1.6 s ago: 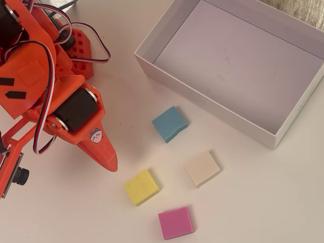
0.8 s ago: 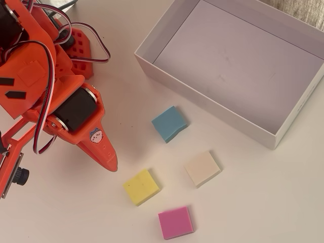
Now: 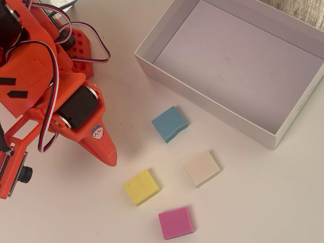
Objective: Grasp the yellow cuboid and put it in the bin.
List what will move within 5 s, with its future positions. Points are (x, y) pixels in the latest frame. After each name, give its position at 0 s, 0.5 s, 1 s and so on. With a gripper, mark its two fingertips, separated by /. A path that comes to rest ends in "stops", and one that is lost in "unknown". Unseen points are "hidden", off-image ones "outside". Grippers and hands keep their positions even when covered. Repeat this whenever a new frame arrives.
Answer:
yellow cuboid: (141, 187) (141, 187) (141, 187) (141, 187) (141, 187) (141, 187) (141, 187) (139, 184) (190, 141) (225, 48) (223, 62)
gripper: (113, 163)/(113, 163) (112, 167)/(125, 173) (126, 136)/(142, 177) (132, 156)/(152, 202) (128, 165)/(148, 206) (133, 175)/(153, 209) (136, 178)/(152, 203) (138, 184)/(146, 194) (178, 184)/(187, 184) (237, 13)/outside (217, 49)/(270, 12)

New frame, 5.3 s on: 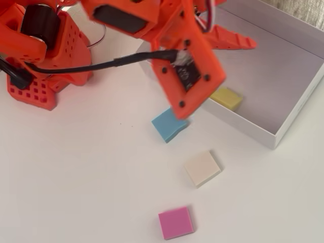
gripper: (253, 42)/outside (130, 160)/(130, 127) (122, 159)/(138, 171) (119, 155)/(119, 155) stops

